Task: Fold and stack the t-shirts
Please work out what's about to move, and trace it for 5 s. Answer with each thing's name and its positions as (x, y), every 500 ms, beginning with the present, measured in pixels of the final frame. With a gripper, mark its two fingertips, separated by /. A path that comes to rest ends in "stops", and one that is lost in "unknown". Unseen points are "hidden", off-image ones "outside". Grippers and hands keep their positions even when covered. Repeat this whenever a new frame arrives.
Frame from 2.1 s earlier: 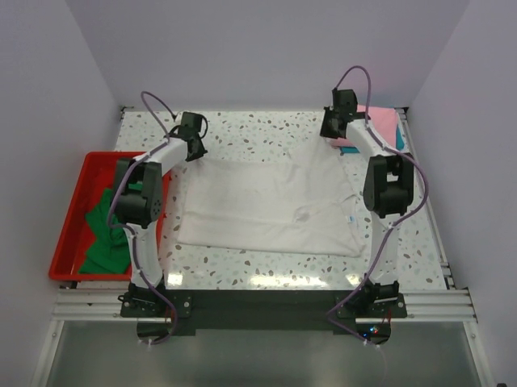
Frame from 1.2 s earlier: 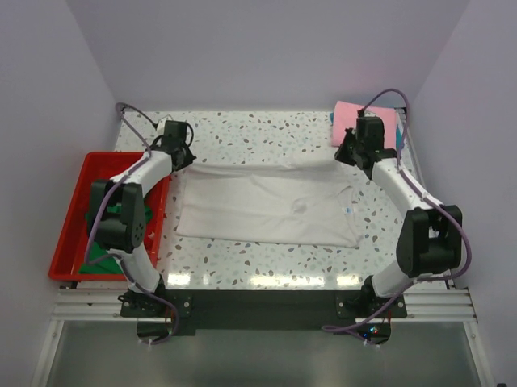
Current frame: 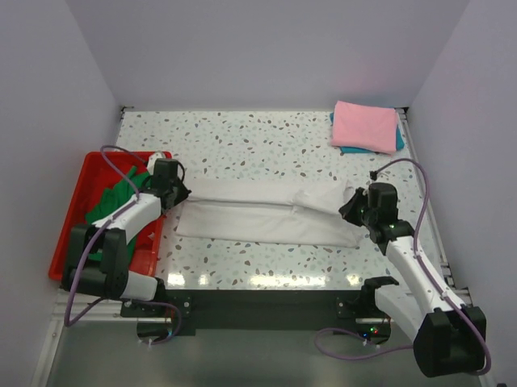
robot's left gripper: (184, 194)/(184, 194) (183, 193)/(195, 185) (205, 187)/(217, 181) (210, 187)/(222, 182) (253, 184)/(265, 183) (293, 188)/(300, 189) (301, 205)/(305, 207) (299, 209)/(302, 211) (295, 216)/(297, 217) (292, 209)/(296, 211) (233, 206)/(237, 206)
robot's right gripper: (340, 209)/(341, 209) (327, 202)/(340, 206) (302, 186)/(311, 187) (296, 204)/(299, 204) (294, 220)/(297, 220) (324, 201)/(328, 202) (341, 198)/(345, 199) (334, 200)/(337, 201) (329, 206)/(332, 207) (326, 219)/(328, 220) (337, 204)/(338, 205)

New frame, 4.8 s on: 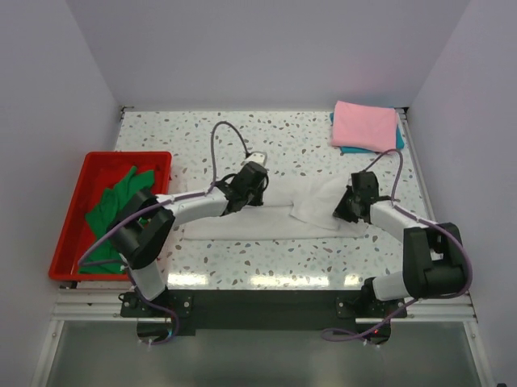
white t-shirt: (272, 208) (273, 208) (271, 219) (262, 210) (259, 198) (260, 197) (263, 191) (263, 185) stops
robot's left gripper: (255, 196)/(260, 197) (230, 215)/(232, 215) (236, 238)/(237, 238) (243, 236)/(250, 235) (236, 208)/(244, 208) (234, 243)/(236, 243) (253, 238)/(254, 238) (247, 227)/(256, 228) (225, 244)/(234, 244) (223, 245)/(235, 246) (225, 246)/(230, 247)
robot's right gripper: (334, 213)/(335, 214) (336, 199)/(338, 200) (325, 199)/(328, 201) (288, 163)/(293, 164) (273, 148)/(291, 147) (280, 170)/(295, 170) (276, 154)/(287, 155) (280, 157)/(299, 156) (284, 231)/(299, 230) (283, 245)/(298, 244) (293, 250)/(295, 250)

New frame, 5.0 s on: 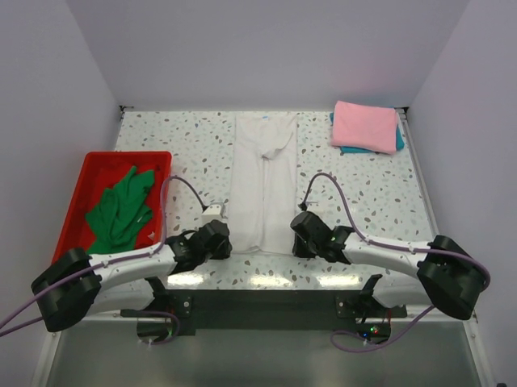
white t-shirt: (263, 185) (263, 187) (263, 189) (263, 189) (264, 194) (265, 190) (266, 178) (264, 173) stops
robot's left gripper: (225, 246)/(230, 247) (226, 250)/(227, 250) (223, 248)/(232, 248) (226, 250)/(230, 250) (232, 262)/(232, 262) (234, 230)/(234, 230) (236, 194)/(236, 194) (238, 173)/(238, 173) (236, 160)/(246, 157) (229, 153)/(233, 152) (253, 181)/(253, 181)
robot's right gripper: (293, 250)/(295, 250) (296, 252)/(299, 252) (288, 254)/(298, 255) (285, 256)/(287, 256) (293, 268)/(293, 268) (287, 234)/(287, 234) (290, 194)/(290, 194) (289, 175)/(289, 175) (289, 163)/(295, 164) (288, 164)/(300, 165) (272, 181)/(275, 181)

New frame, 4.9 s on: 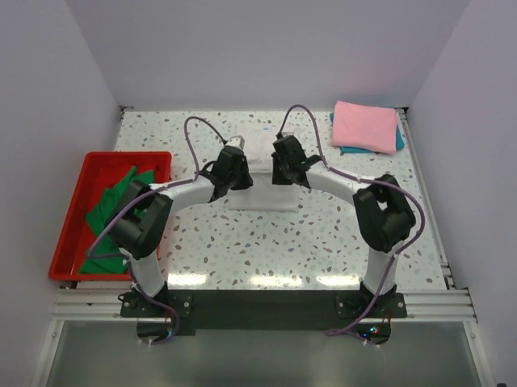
white t-shirt: (264, 169) (264, 169) (264, 169) (264, 176) (263, 196) (266, 201) stops
robot's left gripper: (251, 180)/(251, 180) (255, 169)/(255, 169) (251, 162)/(251, 162) (246, 170)/(246, 170) (240, 194)/(240, 194) (232, 198)/(232, 198) (226, 197)/(229, 196) (212, 210)/(223, 207) (219, 242)/(230, 240) (227, 245)/(237, 243) (232, 244)/(237, 242)
robot's right gripper: (274, 179)/(277, 179) (274, 166)/(277, 166) (278, 163)/(280, 163) (280, 166)/(282, 167) (284, 191)/(286, 192) (289, 199)/(290, 199) (301, 198)/(303, 200) (303, 223)/(313, 226) (308, 243)/(318, 248) (301, 242)/(311, 246) (295, 239)/(304, 244)

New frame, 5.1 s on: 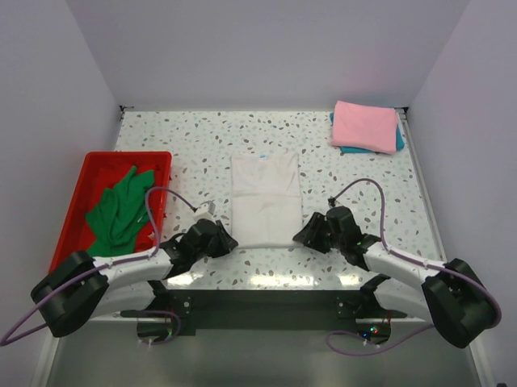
white t-shirt: (266, 202) (268, 208) (273, 227) (275, 223) (274, 204) (272, 182) (272, 188) (268, 214) (265, 209) (261, 199) (261, 198)
robot's left gripper: (233, 244)/(236, 243) (237, 248)/(237, 248) (243, 273)/(243, 273) (248, 253)/(248, 253) (246, 195)/(246, 195) (235, 169)/(235, 169) (235, 176)/(235, 176) (229, 193)/(229, 193) (225, 187)/(225, 187) (211, 178)/(223, 171) (244, 190)/(244, 190)
robot's right gripper: (294, 239)/(302, 243) (303, 247)/(303, 247) (317, 262)/(317, 262) (322, 245)/(322, 245) (301, 183)/(301, 183) (283, 142)/(283, 142) (282, 164)/(282, 164) (290, 189)/(290, 189) (291, 179)/(291, 179) (284, 150)/(297, 157) (270, 183)/(273, 183)

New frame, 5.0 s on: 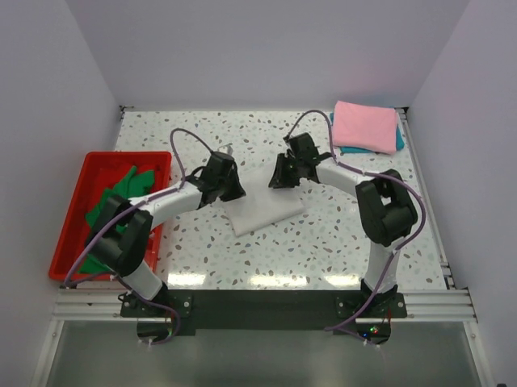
white t-shirt: (261, 198) (263, 202) (259, 202) (260, 198) (275, 177) (307, 138) (325, 128) (340, 121) (352, 119) (359, 121) (360, 124)
robot's left gripper: (244, 193)/(244, 193) (234, 208)/(234, 208) (231, 205)/(231, 205) (232, 203)/(232, 203) (217, 164)/(220, 163) (218, 165)/(220, 165) (220, 168)/(222, 168) (222, 171)/(223, 170) (223, 171)/(224, 171) (222, 175)/(228, 174) (218, 181)/(225, 179)
robot's right gripper: (271, 185)/(274, 186) (286, 194)/(296, 198) (288, 197)/(305, 203) (280, 202)/(282, 203) (299, 171)/(299, 171) (329, 124)/(329, 124) (343, 103)/(343, 103) (357, 97)/(357, 97) (362, 89)/(362, 89) (376, 108)/(402, 109) (309, 122)/(337, 124)

